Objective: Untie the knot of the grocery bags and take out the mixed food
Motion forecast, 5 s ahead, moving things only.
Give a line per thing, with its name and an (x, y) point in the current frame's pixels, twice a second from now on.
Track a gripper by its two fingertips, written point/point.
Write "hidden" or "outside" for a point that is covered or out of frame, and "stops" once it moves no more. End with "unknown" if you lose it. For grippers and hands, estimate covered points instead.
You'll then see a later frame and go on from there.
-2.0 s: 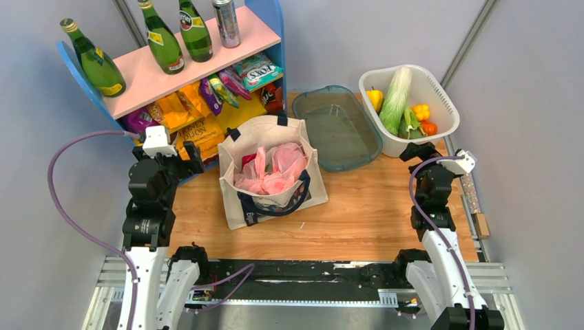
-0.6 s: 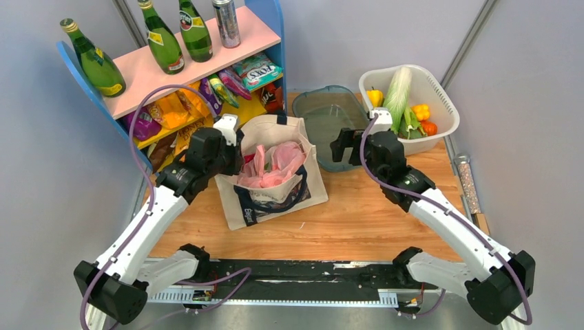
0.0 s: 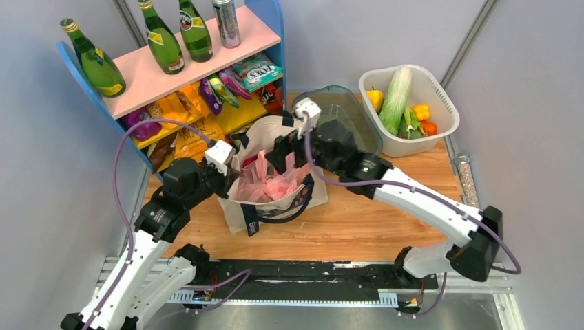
pink plastic grocery bag: (272, 176) (273, 176) (272, 177) (272, 177) (271, 182) (270, 187) (270, 186) (278, 180) (293, 169) (324, 149) (321, 141)
beige canvas tote bag: (271, 175) (271, 175) (271, 175) (271, 175) (270, 176) (269, 178) (270, 178) (274, 180) (282, 184) (306, 199) (305, 202)
red snack packet: (262, 170) (263, 170) (263, 170) (263, 170) (262, 172) (262, 174) (263, 173) (271, 181) (286, 194) (316, 191) (309, 187)
robot's left gripper: (240, 172)/(240, 172) (243, 175)/(243, 175) (243, 174)/(243, 174) (243, 173)/(243, 173) (243, 174)/(243, 174) (242, 174)/(242, 174) (238, 173)/(238, 173) (245, 175)/(245, 175) (259, 180)/(259, 180) (302, 196)/(302, 196) (297, 203)/(297, 203)
robot's right gripper: (265, 156)/(289, 139) (260, 187)/(284, 172) (270, 175)/(295, 161) (272, 159)/(297, 148) (257, 187)/(277, 174) (260, 185)/(279, 174) (267, 185)/(282, 176) (273, 167)/(289, 156) (290, 151)/(307, 139) (311, 119)/(334, 109) (321, 111)/(345, 103)

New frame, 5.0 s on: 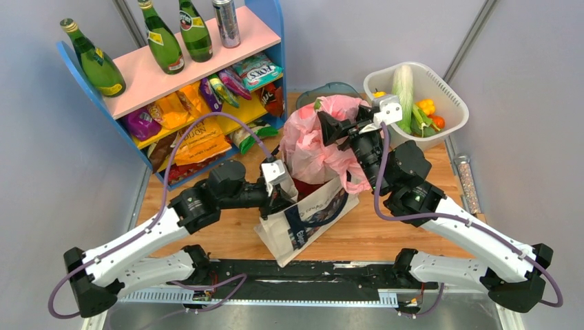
pink plastic grocery bag: (321, 141) (316, 115) (313, 100) (314, 102) (319, 102) (332, 99) (339, 97) (339, 95) (339, 109) (293, 181) (276, 209)
beige canvas tote bag: (305, 202) (303, 200) (303, 200) (309, 205) (324, 206) (357, 202) (382, 198) (384, 195) (385, 191) stops
red snack packet: (308, 187) (304, 187) (305, 189) (316, 195) (322, 199) hidden hidden (386, 185) (388, 184) (390, 179) (391, 178)
robot's left gripper: (296, 203)/(296, 203) (273, 200)/(273, 200) (260, 203)/(260, 203) (269, 214)/(269, 214) (316, 215)/(316, 215) (365, 209)/(365, 209) (392, 189)/(392, 195) (356, 183)/(353, 214) (273, 137)/(289, 161) (210, 128)/(239, 143) (233, 135)/(257, 156)
robot's right gripper: (321, 111)/(345, 103) (312, 89)/(338, 80) (315, 65)/(343, 57) (313, 66)/(340, 59) (313, 70)/(340, 63) (317, 70)/(344, 63) (327, 70)/(355, 62) (337, 64)/(366, 57) (325, 69)/(352, 63) (273, 152)/(292, 143) (261, 190)/(276, 182)

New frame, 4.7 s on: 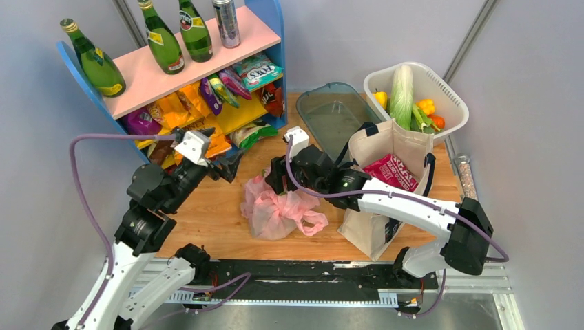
pink plastic grocery bag: (277, 207) (274, 211) (273, 209) (274, 206) (275, 205) (278, 201) (281, 199) (283, 197) stops
robot's left gripper: (217, 128)/(245, 147) (239, 137)/(262, 158) (252, 147)/(271, 168) (256, 178)/(273, 190) (279, 175)/(279, 175) (286, 149)/(301, 158) (255, 160)/(273, 175) (262, 183)/(275, 194) (268, 184)/(275, 190) (272, 187)/(272, 187) (259, 177)/(259, 177)
robot's right gripper: (267, 179)/(284, 171) (269, 184)/(286, 178) (286, 180)/(310, 167) (278, 201)/(299, 182) (278, 203)/(278, 203) (283, 193)/(300, 185) (285, 186)/(309, 176) (282, 191)/(306, 183) (282, 197)/(299, 192) (291, 195)/(291, 195) (305, 190)/(306, 190)

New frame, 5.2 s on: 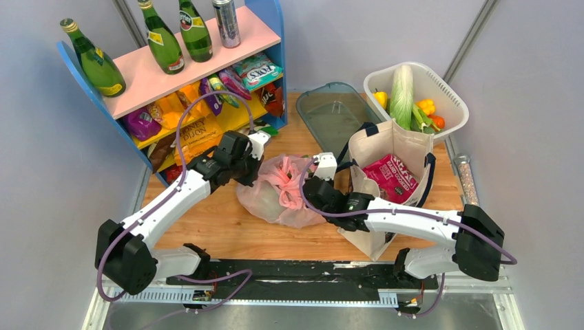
robot's left gripper: (256, 177)/(256, 177) (258, 179)/(258, 179) (259, 180)/(259, 180) (257, 179)/(257, 179) (252, 176)/(256, 178) (264, 158)/(280, 177) (272, 162)/(290, 174) (281, 168)/(285, 170) (278, 166)/(278, 166) (269, 165)/(269, 165) (270, 166)/(270, 166)
robot's right gripper: (308, 190)/(308, 190) (296, 188)/(320, 184) (286, 191)/(312, 185) (299, 187)/(301, 187) (309, 186)/(309, 186) (308, 187)/(309, 187) (309, 189)/(310, 189) (308, 189)/(309, 189) (315, 181)/(316, 181) (320, 177)/(322, 177) (298, 197)/(312, 181)

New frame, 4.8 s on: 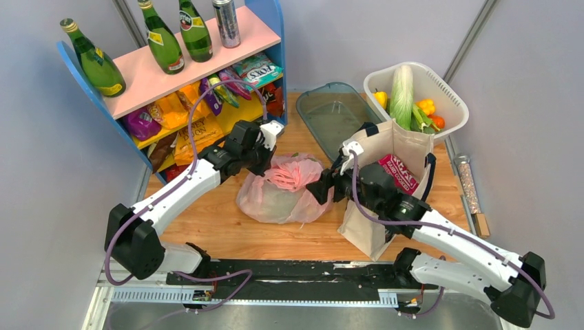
robot's left gripper: (269, 166)/(269, 166) (269, 167)/(269, 167) (270, 167)/(270, 167) (267, 165)/(267, 165) (265, 162)/(267, 163) (280, 164)/(292, 185) (302, 190)/(310, 208) (293, 169)/(305, 188) (286, 157)/(289, 161) (271, 151)/(271, 151) (244, 158)/(244, 158)
robot's right gripper: (306, 186)/(323, 176) (282, 202)/(290, 182) (288, 185)/(291, 177) (298, 166)/(299, 166) (314, 156)/(315, 156) (316, 156)/(317, 156) (320, 155)/(321, 155) (320, 155)/(320, 155) (319, 156)/(319, 156) (325, 153)/(325, 153) (337, 146)/(338, 146)

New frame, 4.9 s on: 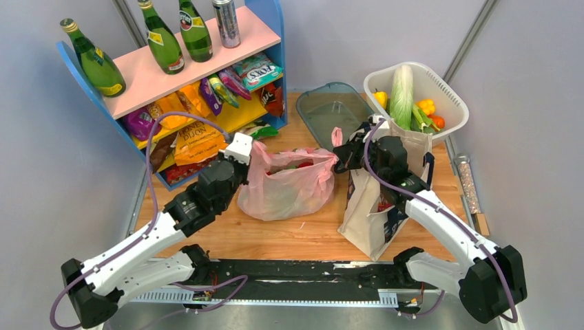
pink plastic grocery bag: (287, 182) (294, 181) (295, 181) (295, 181) (295, 181) (295, 180) (295, 180) (295, 178) (299, 176) (297, 182) (296, 184)
robot's left gripper: (245, 154)/(245, 154) (251, 164)/(255, 166) (278, 165)/(292, 173) (287, 167)/(305, 173) (283, 181)/(302, 190) (290, 166)/(309, 175) (277, 142)/(302, 150) (284, 142)/(284, 142) (256, 157)/(256, 157) (262, 170)/(262, 170) (264, 171)/(264, 171)
robot's right gripper: (335, 148)/(335, 148) (341, 139)/(341, 139) (339, 139)/(340, 139) (339, 139)/(340, 139) (340, 138)/(340, 138) (340, 138)/(340, 138) (340, 137)/(341, 137) (341, 137)/(341, 137) (350, 106)/(350, 106) (338, 110)/(359, 109) (311, 151)/(330, 144)

